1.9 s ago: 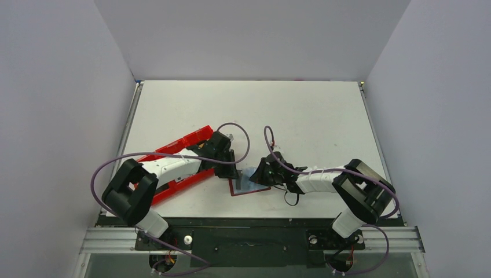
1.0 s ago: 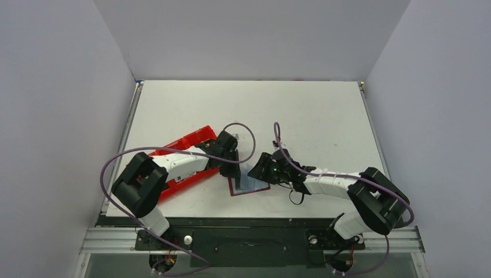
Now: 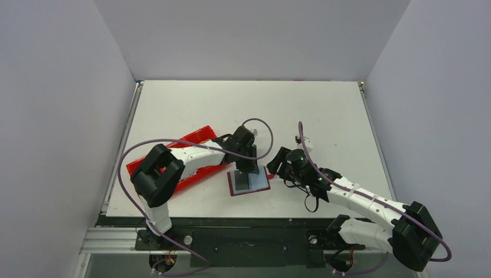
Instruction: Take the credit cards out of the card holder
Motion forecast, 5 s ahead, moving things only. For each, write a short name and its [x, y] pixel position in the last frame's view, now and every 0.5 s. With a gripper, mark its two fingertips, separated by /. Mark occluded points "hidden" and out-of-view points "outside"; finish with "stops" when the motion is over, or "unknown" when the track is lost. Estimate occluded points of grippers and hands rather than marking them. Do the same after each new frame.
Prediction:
robot's left gripper: [257, 172]/[258, 172] [260, 173]/[261, 173] [247, 159]/[250, 159] [230, 172]/[232, 172] [233, 175]/[234, 175] [237, 178]/[237, 178] [238, 177]/[239, 177] stops
robot's right gripper: [268, 165]/[277, 169] [269, 166]/[278, 170] [263, 167]/[272, 169] [252, 170]/[259, 172] [249, 172]/[257, 174] [248, 172]/[254, 174] [248, 171]/[252, 173] [249, 172]/[253, 174] [253, 171]/[257, 173] [251, 175]/[255, 177] [251, 177]/[253, 178]

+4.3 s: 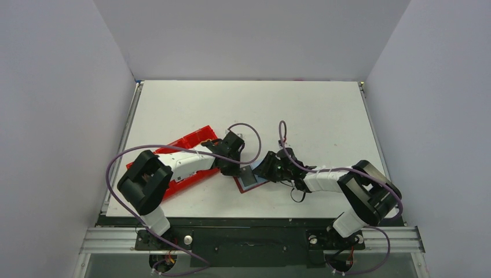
black credit card: [247, 177] [247, 176] [247, 176] [247, 176] [250, 176] [251, 176] [251, 177] [251, 177] [254, 176] [258, 176] [263, 177]
robot's right gripper: [253, 172]/[257, 174] [250, 176]/[253, 178] [252, 176]/[252, 177] [253, 176]/[253, 176] [257, 175]/[257, 175] [260, 176]/[260, 176] [258, 175]/[259, 176] [258, 176]/[258, 176] [260, 176]/[260, 176] [264, 175]/[264, 175] [269, 176]/[269, 176]

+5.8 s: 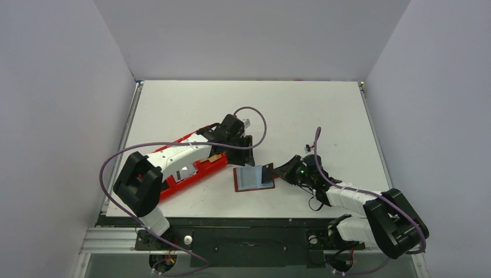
black credit card: [268, 173] [266, 164] [264, 158] [263, 155] [261, 156] [230, 154] [191, 153] [155, 162] [153, 177] [153, 180] [153, 181]
robot's left gripper: [246, 164]/[253, 164] [252, 165]/[261, 162] [257, 162]/[265, 158] [263, 157]/[265, 155] [264, 157]/[264, 157] [242, 156]/[242, 156] [191, 156]/[191, 156] [154, 164]/[154, 164] [156, 173]/[156, 173] [157, 172]/[157, 172] [153, 177]/[158, 172]
robot's right gripper: [273, 170]/[273, 170] [273, 160]/[273, 160] [270, 155]/[270, 155] [270, 155]/[270, 155] [269, 154]/[272, 160] [274, 152]/[284, 160] [274, 154]/[287, 162] [274, 155]/[288, 161] [274, 147]/[289, 155] [279, 134]/[294, 143] [278, 122]/[294, 132]

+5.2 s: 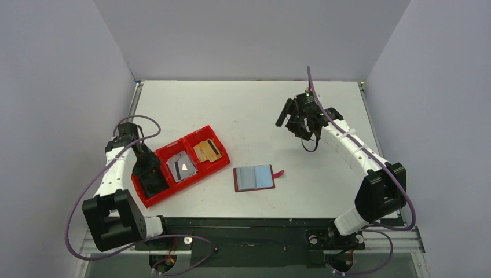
robot's left gripper: [151, 176]/[158, 170] [169, 170]/[179, 163] [205, 176]/[217, 171] [209, 173]/[222, 167] [217, 173]/[229, 168] [231, 170]/[236, 169] [240, 173]/[244, 172] [243, 176]/[248, 175] stops
robot's right gripper: [277, 125]/[293, 134] [259, 152]/[276, 156] [249, 170]/[260, 170] [245, 178]/[256, 177] [252, 175]/[253, 175] stops

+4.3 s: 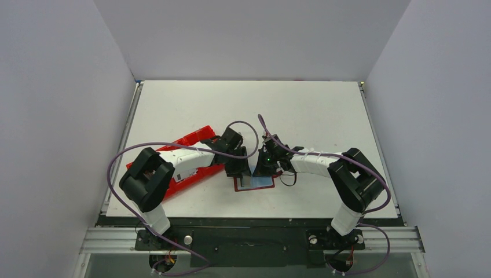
robot's left gripper: [243, 176]/[250, 174] [242, 176]/[249, 174] [247, 178]/[249, 177] [248, 178]/[248, 178] [251, 176]/[251, 176] [259, 173]/[260, 173] [265, 167]/[270, 166] [257, 162]/[265, 160] [235, 171]/[240, 169] [239, 172]/[240, 171] [241, 174]/[241, 174]
robot's right gripper: [253, 175]/[253, 175] [253, 175]/[253, 175] [253, 175]/[253, 175] [255, 171]/[259, 172] [261, 159]/[268, 160] [269, 155]/[276, 157] [277, 153]/[284, 156] [278, 153]/[287, 156] [253, 167]/[262, 168] [247, 169]/[253, 170] [249, 171]/[254, 173]

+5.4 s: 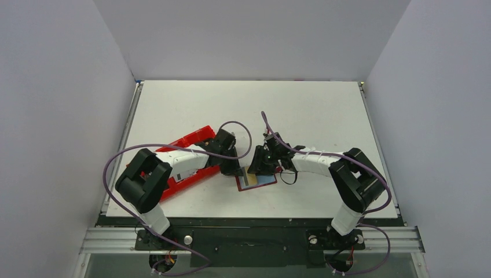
robot's right gripper: [249, 172]/[254, 173] [250, 171]/[254, 173] [254, 169]/[256, 171] [255, 167]/[256, 169] [257, 170]/[258, 172] [257, 171]/[257, 172] [255, 173]/[255, 173] [257, 172]/[257, 172] [260, 171]/[260, 171] [262, 171]/[262, 171] [267, 169]/[267, 169]

